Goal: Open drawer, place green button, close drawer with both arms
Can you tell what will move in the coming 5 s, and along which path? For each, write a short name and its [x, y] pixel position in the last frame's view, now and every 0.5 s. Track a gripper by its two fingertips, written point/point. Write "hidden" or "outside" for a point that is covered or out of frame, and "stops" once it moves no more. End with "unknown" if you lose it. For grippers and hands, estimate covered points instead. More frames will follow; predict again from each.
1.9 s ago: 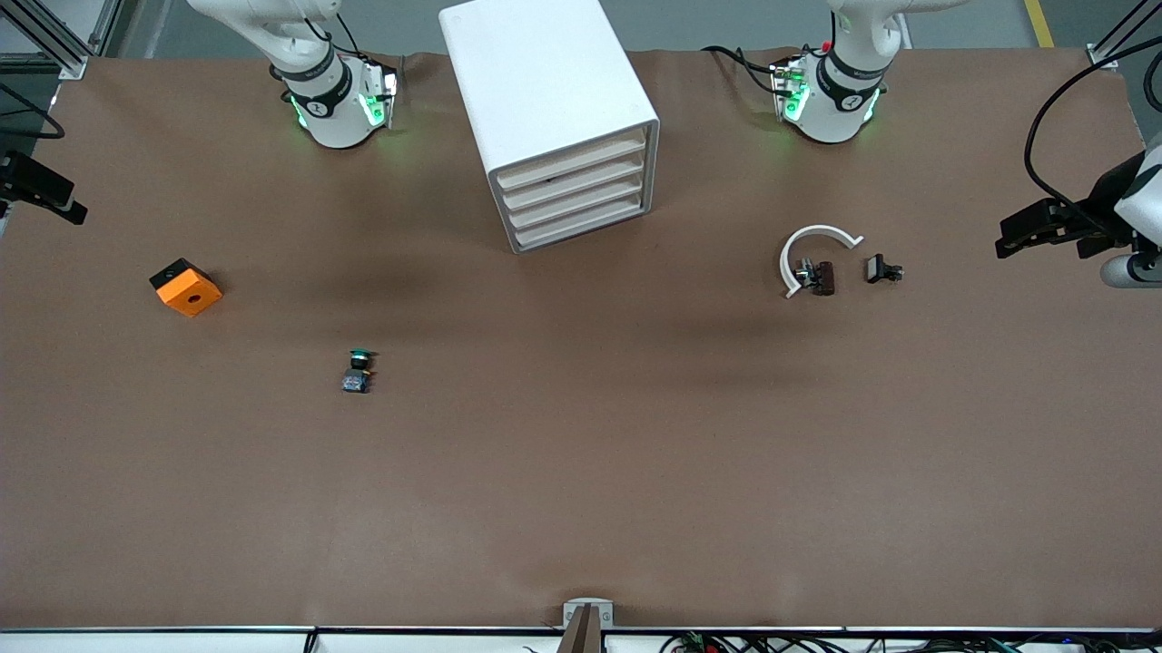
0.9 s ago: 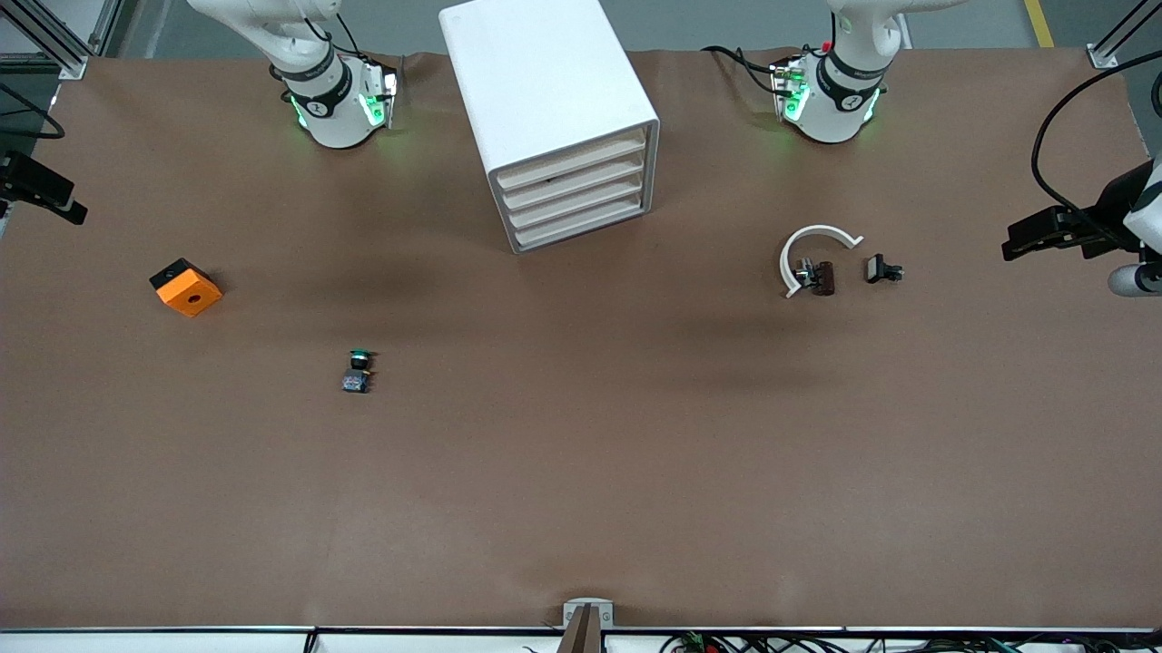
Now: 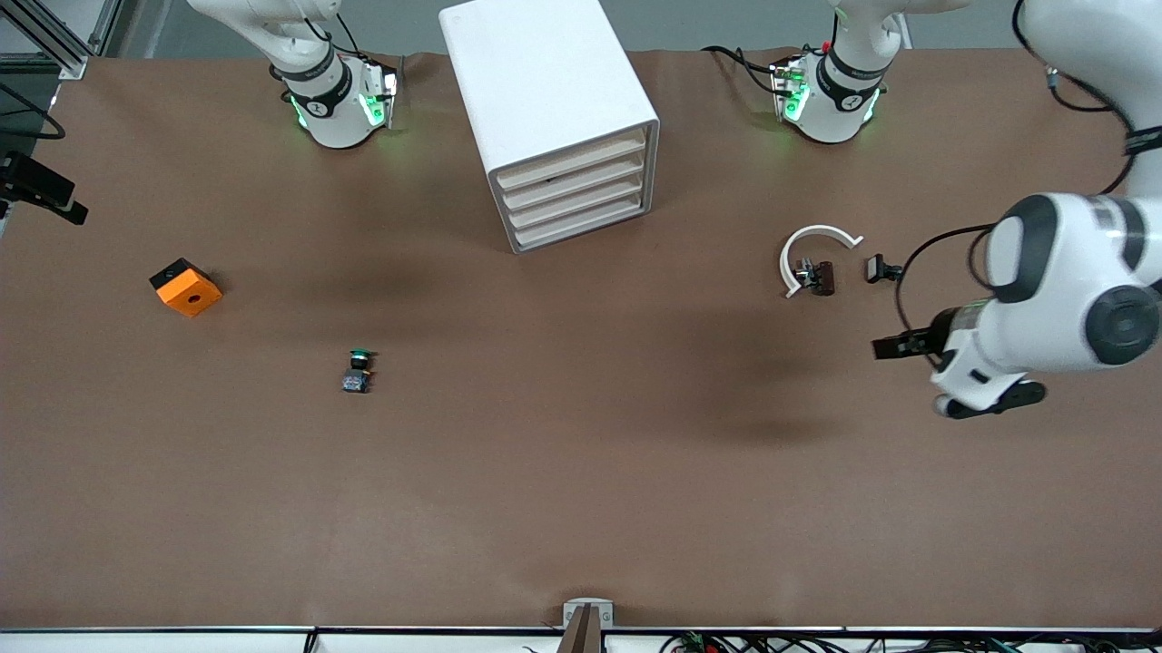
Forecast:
robot's left gripper: [876, 348]/[932, 335] [800, 357]/[847, 330] [738, 345]/[770, 302] [708, 314]/[725, 266] [675, 291]/[684, 245] [655, 272]/[661, 232] [629, 248]/[634, 213] [624, 240]/[627, 209] [611, 218]/[613, 191] [605, 195]/[606, 171] [603, 180]/[603, 173]

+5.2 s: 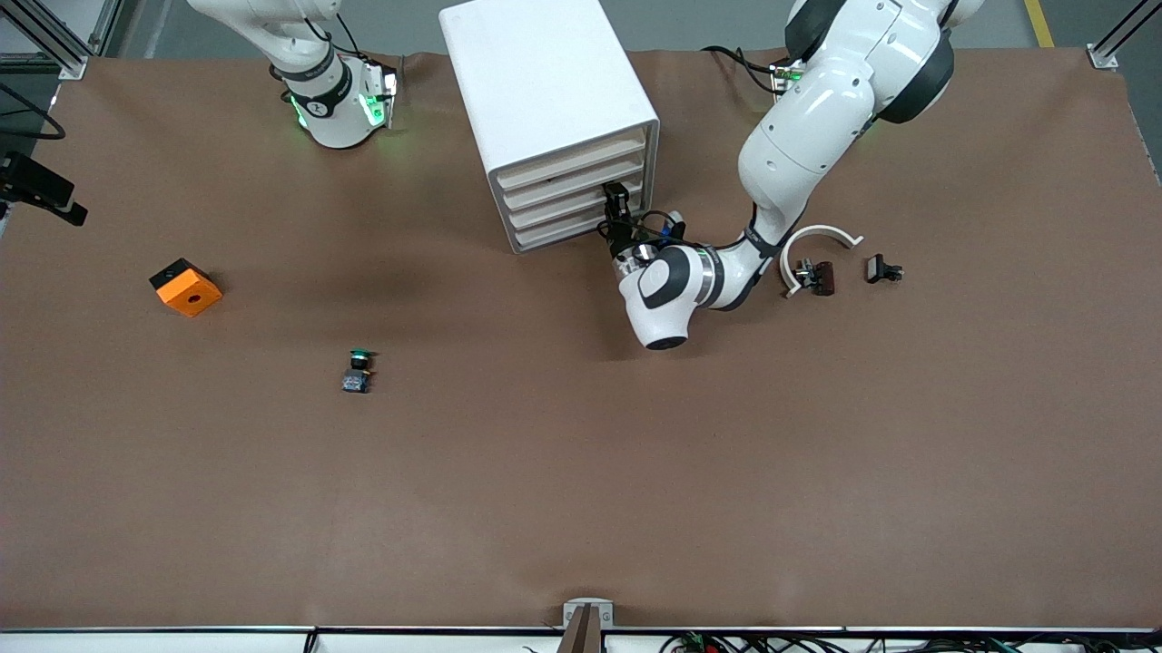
green push button: [360, 370] [360, 370] [360, 370] [360, 370] [360, 370] [360, 370] [360, 370] [363, 368] [367, 364] [407, 334] [470, 287]
white drawer: [556, 152] [562, 168] [574, 195] [583, 218] [589, 229] stops
robot's left gripper: [604, 181]/[604, 176] [609, 199]/[609, 195] [622, 228]/[622, 223] [633, 252]/[633, 246] [637, 260]/[638, 254] [638, 266]/[639, 253] [644, 290]/[647, 257] [662, 311]/[666, 274] [691, 347]/[702, 300] [704, 375]/[727, 328] [724, 397]/[756, 354]
robot's right gripper: [5, 213]/[80, 218] [21, 225]/[94, 230] [124, 301]/[184, 306] [236, 332]/[286, 343] [298, 345]/[344, 356] [314, 369]/[358, 380] [321, 378]/[364, 389] [332, 379]/[369, 388] [359, 376]/[377, 381] [349, 348]/[369, 356] [447, 293]/[468, 304]

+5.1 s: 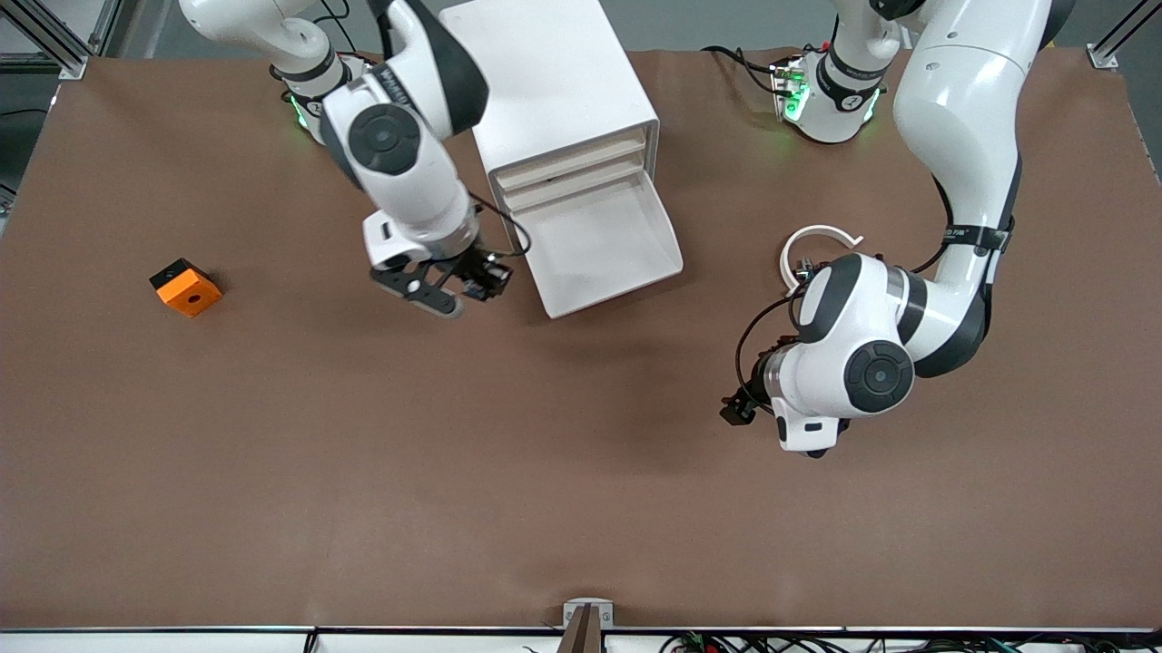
green push button: [485, 276] [544, 262] [595, 251] [599, 256] [597, 258] [589, 259] [578, 244] [567, 218] [563, 205] hidden hidden
white drawer: [592, 236] [592, 236] [592, 236] [592, 236] [592, 236] [591, 233] [583, 217] [572, 191] [564, 171] [556, 152] [556, 152]
robot's left gripper: [728, 402]/[761, 360] [717, 399]/[756, 363] [718, 383]/[760, 351] [716, 382]/[758, 352] [658, 352]/[702, 328] [614, 319]/[657, 298] [595, 297]/[635, 274] [576, 278]/[614, 251] [558, 255]/[594, 227] [550, 240]/[585, 211] [559, 247]/[594, 217]
robot's right gripper: [470, 282]/[492, 292] [554, 258]/[574, 267] [574, 256]/[591, 268] [576, 259]/[600, 276] [539, 274]/[583, 304] [379, 324]/[435, 347] [197, 339]/[261, 350] [67, 320]/[137, 323] [43, 321]/[116, 324] [45, 296]/[118, 298] [7, 244]/[85, 245]

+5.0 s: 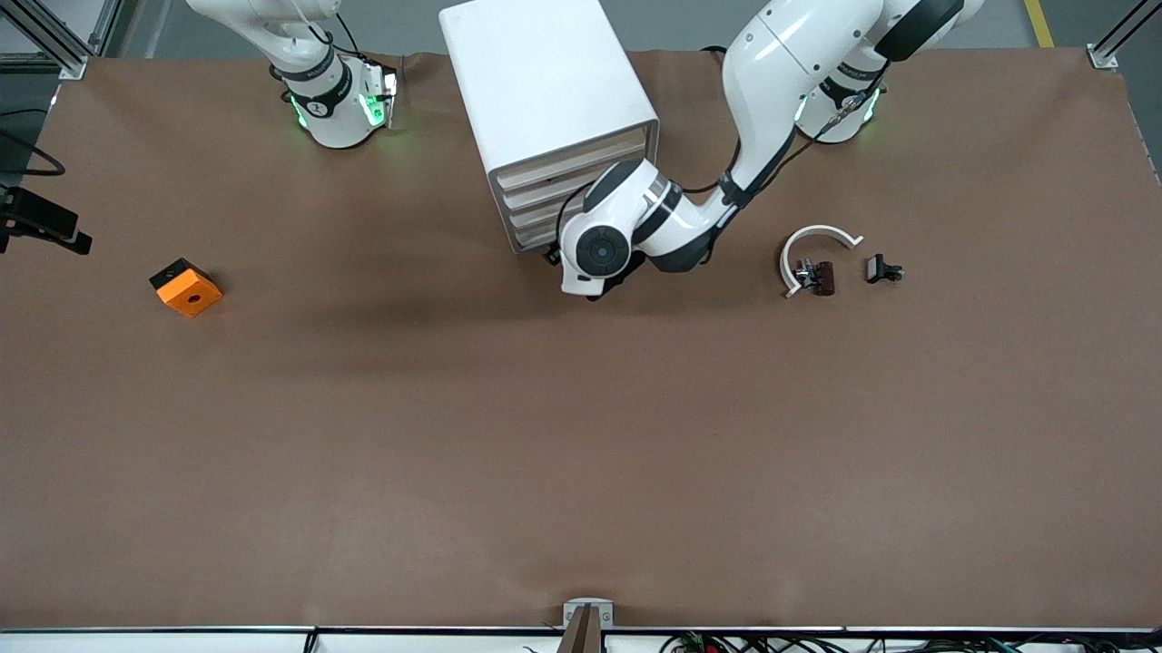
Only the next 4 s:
robot's left gripper: [555, 243]/[590, 214] [626, 319]/[659, 281] [712, 319]/[751, 276] [816, 268]/[872, 237] [943, 215]/[1006, 207] [985, 241]/[1052, 244] [976, 249]/[1049, 254] [991, 249]/[1067, 252] [990, 253]/[1065, 252]
robot's right gripper: [9, 246]/[87, 248] [10, 242]/[87, 244] [25, 219]/[98, 224] stops

